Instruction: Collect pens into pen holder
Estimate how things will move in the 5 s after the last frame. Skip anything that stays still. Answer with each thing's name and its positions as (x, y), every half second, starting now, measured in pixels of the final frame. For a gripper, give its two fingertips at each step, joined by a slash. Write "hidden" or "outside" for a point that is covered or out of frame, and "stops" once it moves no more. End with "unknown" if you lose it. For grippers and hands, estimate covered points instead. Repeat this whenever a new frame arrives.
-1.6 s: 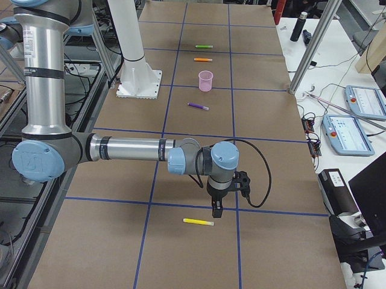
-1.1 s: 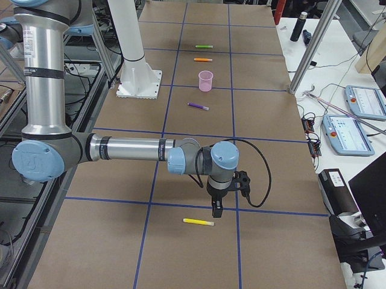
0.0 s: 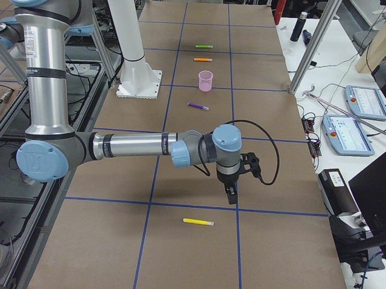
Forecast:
yellow pen: (198, 222) (198, 222) (198, 222) (198, 222) (198, 222) (201, 218) (205, 213) (208, 208) (229, 141) (233, 96) (224, 73)
robot's right gripper: (226, 182)/(231, 202) (216, 201)/(217, 222) (210, 208)/(208, 228) (206, 213)/(204, 230) (206, 217)/(205, 228) (207, 219)/(206, 227) (209, 217)/(209, 221) (228, 183)/(229, 186) (242, 130)/(243, 133) (243, 86)/(245, 88) (230, 64)/(231, 67)

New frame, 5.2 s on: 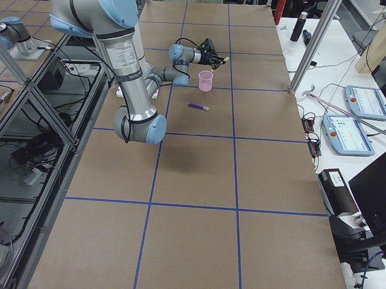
yellow pen: (220, 64) (215, 70) (210, 76) (206, 80) (206, 80) hidden hidden hidden hidden hidden hidden
robot's left gripper: outside outside outside outside (233, 7)/(229, 11) (225, 25)/(223, 29) (216, 38)/(215, 44) (213, 43)/(212, 47) (211, 43)/(210, 47) (209, 45)/(209, 48) (209, 47)/(208, 48)
robot's right gripper: (225, 61)/(226, 63) (215, 62)/(216, 64) (212, 63)/(214, 68) (214, 57)/(218, 68) (228, 67)/(232, 78) (241, 77)/(243, 90) (247, 88)/(250, 101) stops

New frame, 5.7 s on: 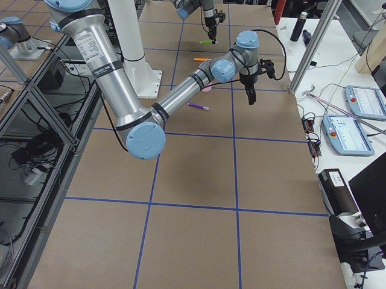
green pen: (209, 42) (211, 47) (209, 53) hidden hidden hidden hidden (206, 80) stops
robot's left gripper: (214, 43)/(213, 44) (219, 45)/(218, 46) (212, 52)/(211, 53) (213, 59)/(211, 59) (214, 62)/(213, 63) (215, 63)/(213, 64) (216, 61)/(211, 63) (217, 53)/(212, 57) (222, 35)/(217, 41) (227, 19)/(221, 25) (226, 16)/(221, 22)
robot's right gripper: (247, 90)/(251, 104) (247, 91)/(251, 104) (247, 90)/(251, 104) (247, 90)/(251, 104) (247, 90)/(251, 104) (247, 90)/(251, 104) (247, 90)/(250, 104) (240, 87)/(240, 100) (229, 89)/(226, 101) (216, 95)/(212, 105) (206, 101)/(201, 111)

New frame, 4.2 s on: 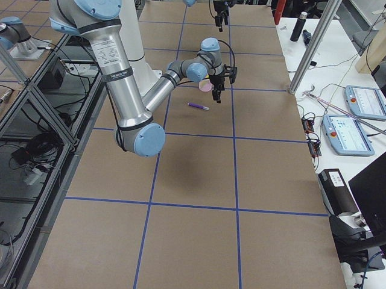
purple pen: (198, 107) (198, 107) (198, 107) (198, 107) (197, 108) (205, 96) (214, 83) (220, 72) (214, 75) (209, 77) (206, 79)
robot's left gripper: (225, 26)/(220, 33) (227, 17)/(221, 23) (226, 16)/(221, 22) (226, 15)/(220, 21) (226, 15)/(220, 21) (225, 16)/(220, 22) (226, 18)/(220, 24) (227, 20)/(221, 26) stops
robot's right gripper: (223, 91)/(220, 102) (211, 97)/(207, 107) (204, 104)/(199, 112) (201, 107)/(198, 112) (200, 108)/(199, 111) (205, 104)/(205, 105) (219, 86)/(219, 88) (224, 70)/(224, 72) (219, 68)/(219, 70) (215, 69)/(215, 72) (215, 63)/(213, 73)

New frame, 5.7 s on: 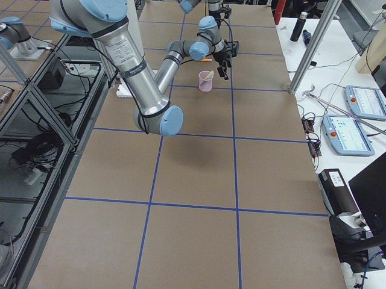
robot's left gripper: (217, 34)/(213, 40) (209, 43)/(207, 50) (207, 49)/(204, 56) (208, 53)/(206, 60) (208, 56)/(207, 61) (208, 58)/(207, 61) (208, 58)/(207, 62) (208, 59)/(208, 61) (210, 54)/(209, 55) (214, 52)/(213, 53) (220, 53)/(218, 53)
robot's right gripper: (230, 68)/(227, 79) (241, 76)/(241, 89) (245, 86)/(247, 100) (245, 93)/(248, 107) stops

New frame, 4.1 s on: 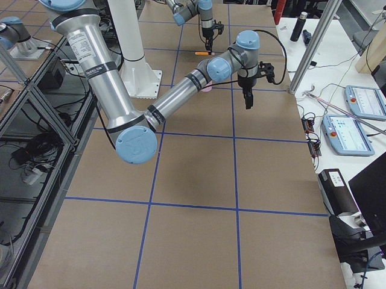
orange pen: (204, 54) (207, 56) (209, 58) (210, 60) hidden hidden hidden (206, 79) stops
robot's left gripper: (210, 53)/(209, 54) (216, 52)/(215, 52) (220, 54)/(218, 54) (216, 61)/(215, 61) (214, 63)/(212, 63) (216, 61)/(207, 61) (222, 56)/(215, 59) (230, 36)/(224, 40) (231, 16)/(225, 21) outside/(222, 0) outside
robot's right gripper: (245, 94)/(248, 108) (245, 95)/(248, 109) (245, 95)/(248, 109) (246, 95)/(249, 109) (246, 95)/(249, 109) (247, 95)/(250, 110) (253, 105)/(257, 120) (248, 139)/(255, 156) (222, 174)/(227, 194) (207, 189)/(210, 210) (206, 192)/(208, 213)

